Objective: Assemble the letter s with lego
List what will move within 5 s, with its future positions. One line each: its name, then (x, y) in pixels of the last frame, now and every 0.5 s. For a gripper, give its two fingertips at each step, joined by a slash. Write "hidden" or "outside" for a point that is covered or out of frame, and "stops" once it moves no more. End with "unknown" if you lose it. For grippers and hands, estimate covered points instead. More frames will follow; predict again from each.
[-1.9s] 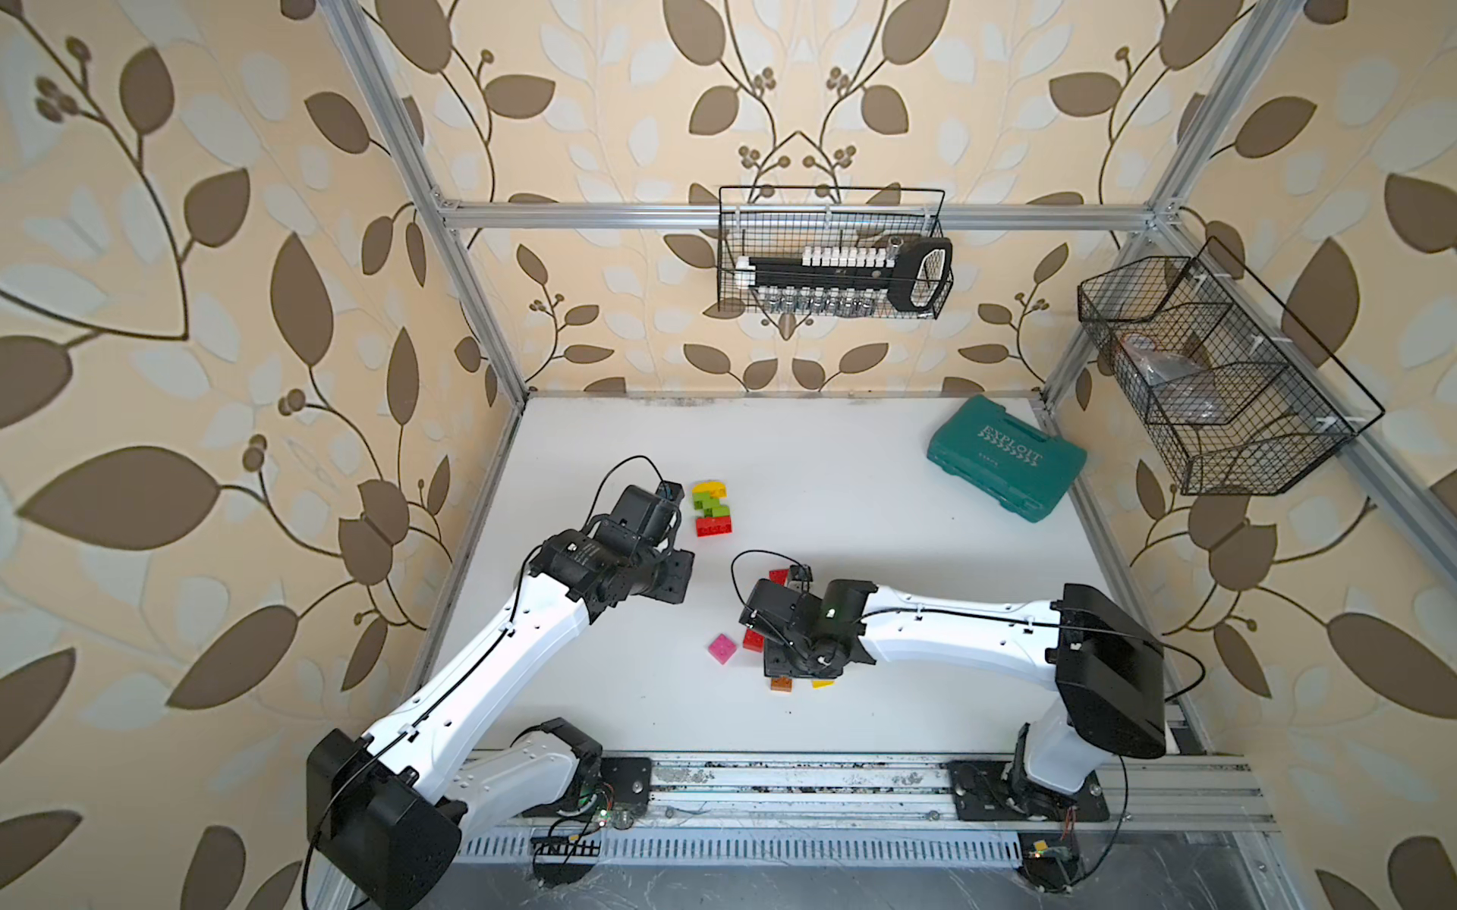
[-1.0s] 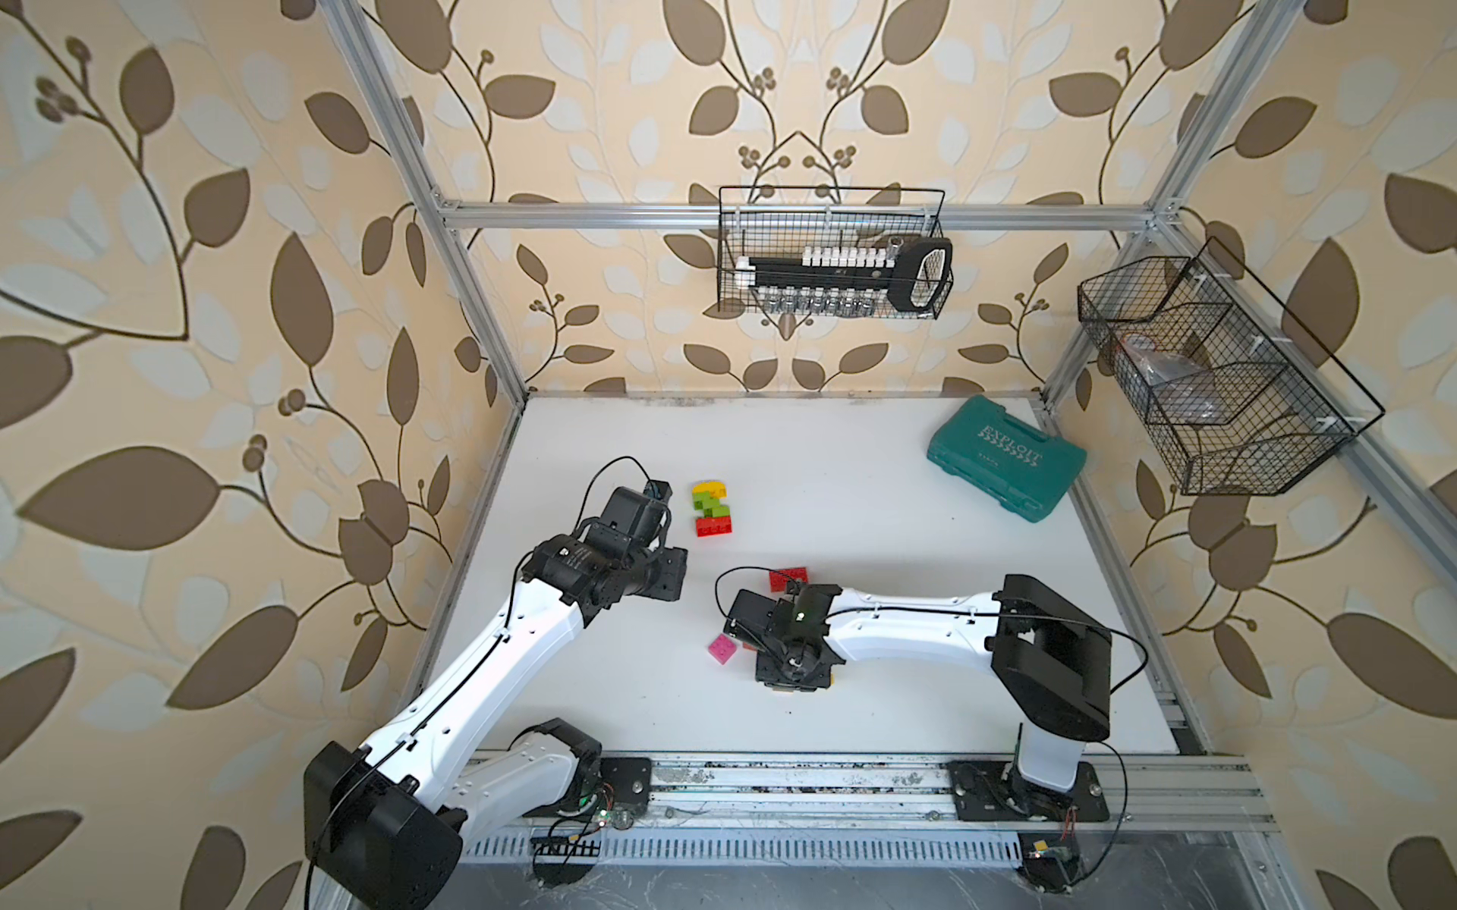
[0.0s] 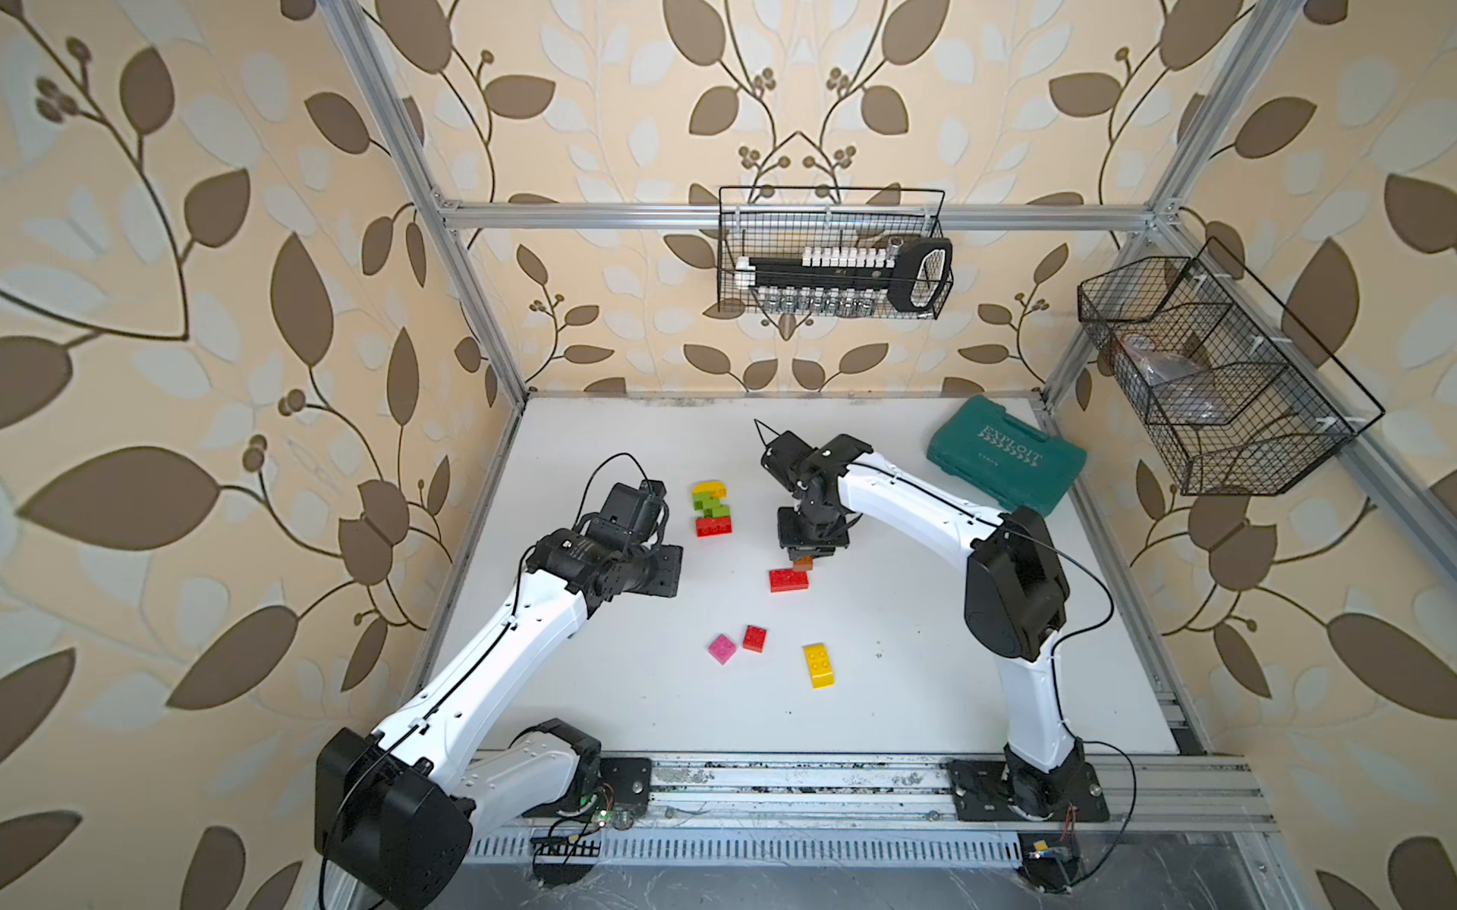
robot's left gripper: (643, 566)/(678, 570) (641, 565)/(676, 569) (640, 565)/(676, 569) (640, 565)/(676, 569) (639, 564)/(675, 568) (637, 564)/(675, 568) (634, 564)/(676, 568) (648, 571)/(687, 575) (735, 615)/(769, 625) (750, 635)/(782, 643) (756, 640)/(776, 645)
robot's right gripper: (796, 555)/(809, 555) (798, 564)/(811, 563) (794, 566)/(807, 566) (793, 569)/(805, 569) (796, 576)/(809, 576) (793, 571)/(805, 571) (801, 546)/(817, 547) (807, 521)/(841, 524) (898, 551)/(936, 558) (911, 566)/(948, 573) (911, 565)/(947, 572)

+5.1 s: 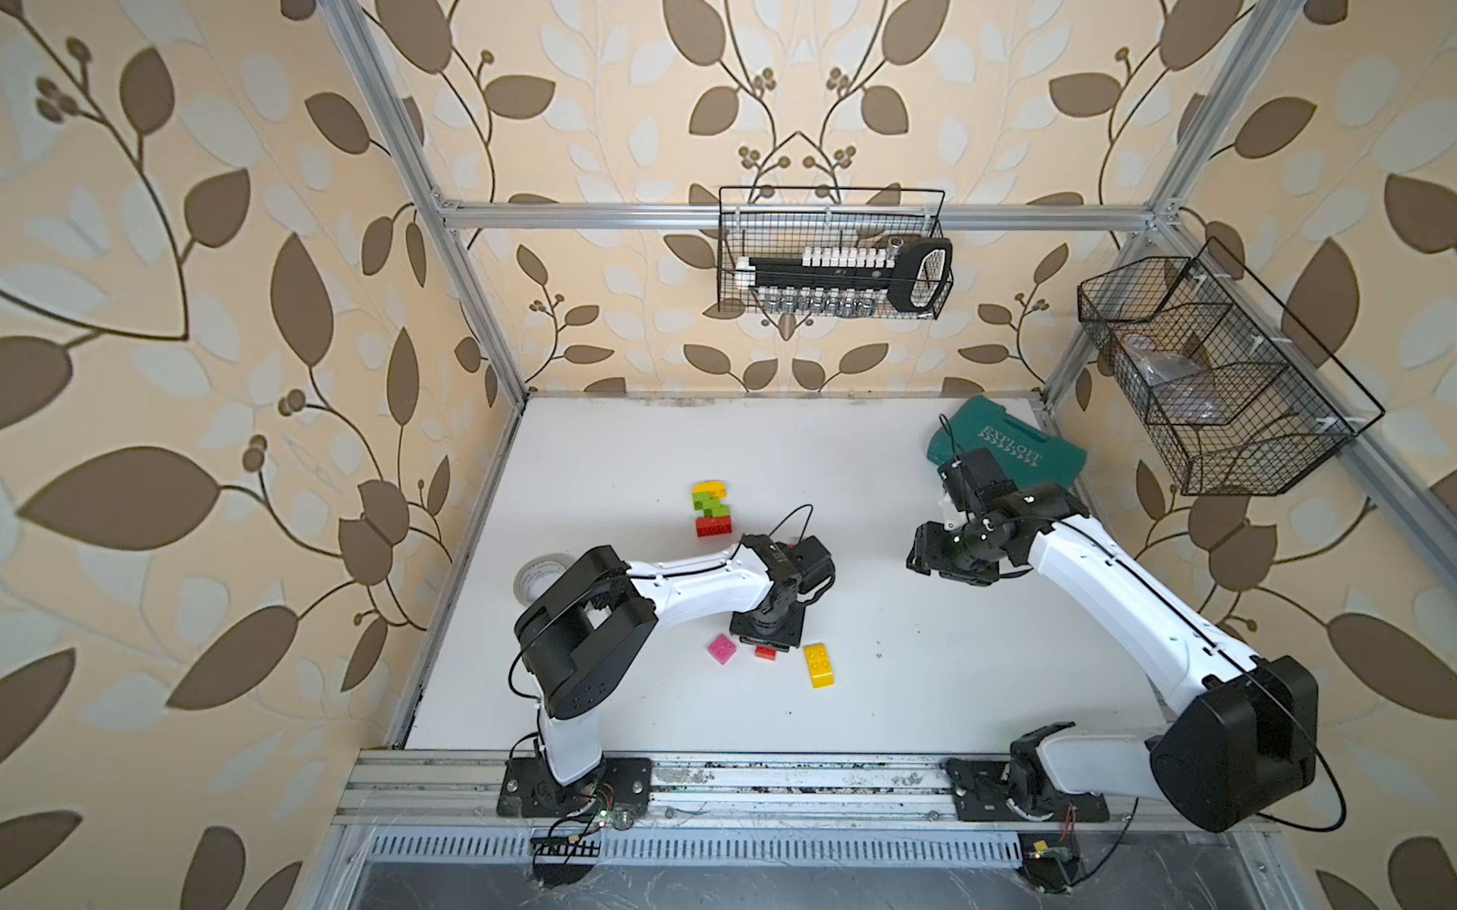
small red brick: (765, 648) (781, 626) (794, 603) hidden hidden hidden (797, 601) stops
robot's left gripper: (761, 640)/(778, 643) (798, 599)/(815, 601) (785, 592)/(819, 596) (686, 559)/(724, 552) (580, 584)/(628, 566) (571, 589)/(620, 569) (568, 589)/(618, 569) (617, 577)/(657, 566) stops
robot's right gripper: (911, 564)/(946, 572) (916, 564)/(951, 571) (916, 565)/(951, 572) (825, 602)/(855, 593) (719, 658)/(747, 635) (713, 662)/(737, 640) (722, 653)/(733, 643) (781, 576)/(795, 573) (785, 588)/(800, 590) stops

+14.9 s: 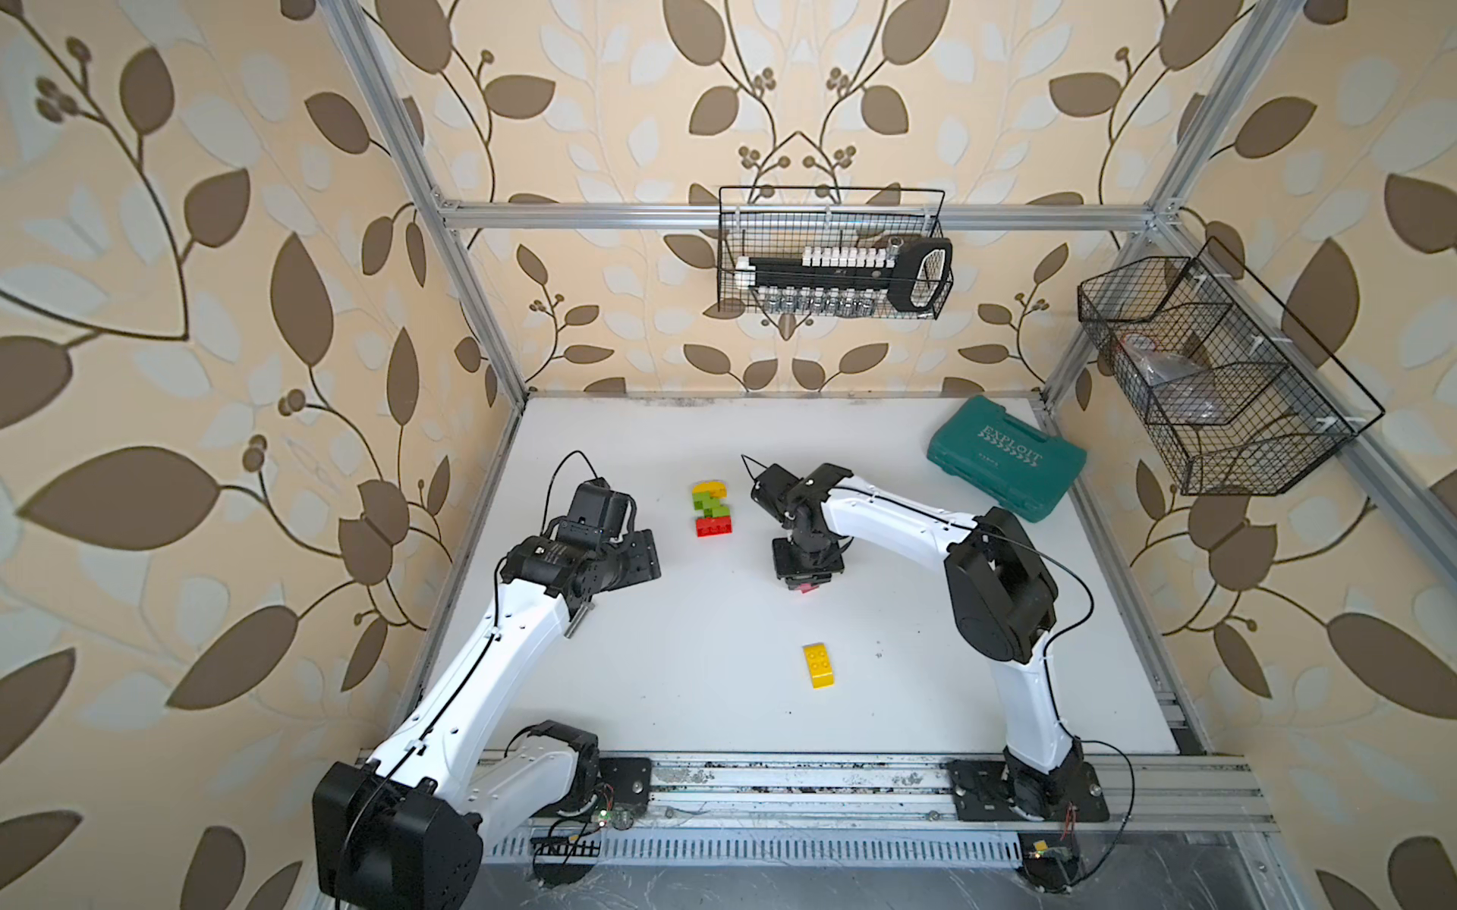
small pink brick: (804, 582) (804, 582) (804, 585) hidden (781, 630) (781, 630) (781, 630) (781, 632) (781, 632) (787, 609) (798, 576)
robot's right gripper: (795, 586)/(809, 585) (795, 588)/(808, 586) (799, 592)/(812, 590) (784, 618)/(798, 616) (762, 637)/(803, 630) (786, 605)/(805, 557) (794, 637)/(788, 599) (785, 643)/(778, 612) (783, 641)/(778, 620) (793, 619)/(790, 605) (802, 586)/(799, 573)

